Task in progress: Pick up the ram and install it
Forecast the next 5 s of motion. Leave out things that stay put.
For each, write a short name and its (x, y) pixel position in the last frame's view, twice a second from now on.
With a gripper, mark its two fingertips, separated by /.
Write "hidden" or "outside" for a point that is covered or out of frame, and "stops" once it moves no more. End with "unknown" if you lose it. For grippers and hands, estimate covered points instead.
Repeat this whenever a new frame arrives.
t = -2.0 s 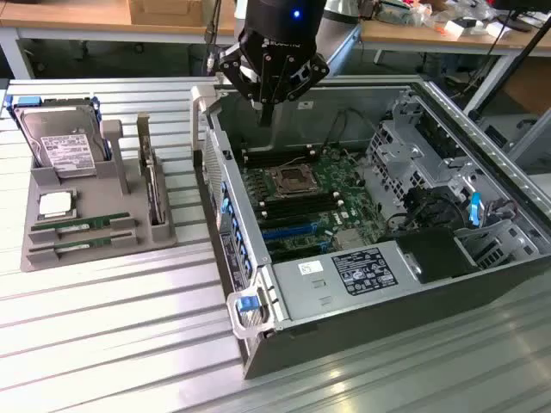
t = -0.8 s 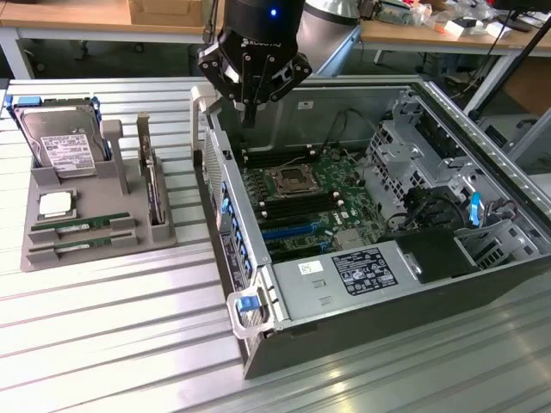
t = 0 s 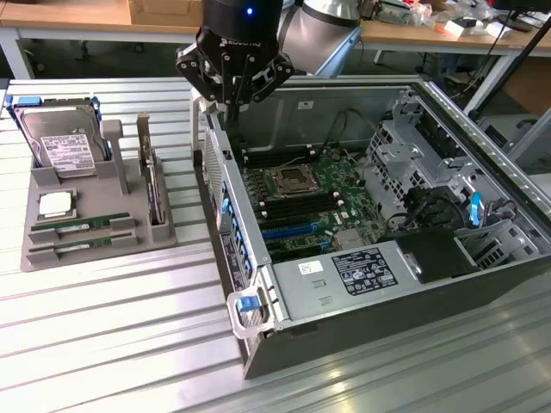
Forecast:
gripper: (235, 125)/(235, 125) (226, 126)/(226, 126) (217, 126)/(217, 126) (207, 127)/(207, 127) (198, 127)/(198, 127) (190, 128)/(190, 128) (185, 128)/(185, 128) (175, 129)/(174, 129) (169, 129)/(169, 129) (158, 130)/(158, 130) (145, 131)/(145, 131)

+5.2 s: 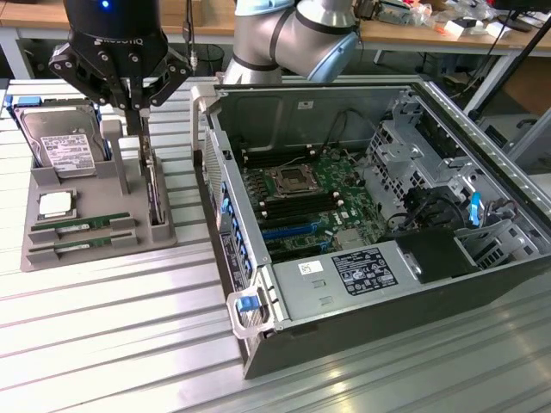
gripper: (140, 131)/(140, 131) (129, 132)/(129, 132) (120, 132)/(119, 132) (112, 133)/(112, 133) (106, 133)/(106, 133) (97, 134)/(97, 134) (86, 135)/(86, 135) stops

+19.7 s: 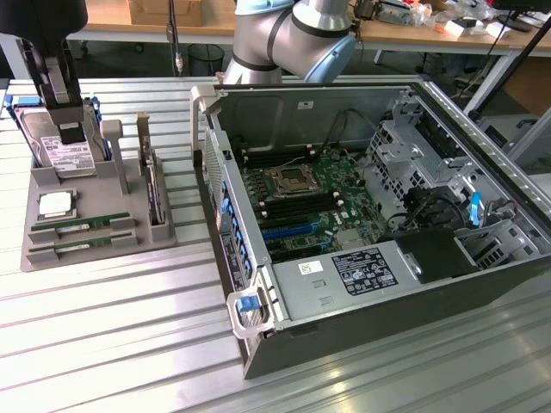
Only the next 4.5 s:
gripper: (73, 139)/(73, 139) (73, 139)/(73, 139) (73, 139)/(73, 139) (73, 139)/(73, 139) (74, 141)/(74, 141) (75, 142)/(75, 142) (75, 143)/(75, 143) (76, 144)/(76, 144) (76, 144)/(76, 144) (77, 136)/(75, 152)

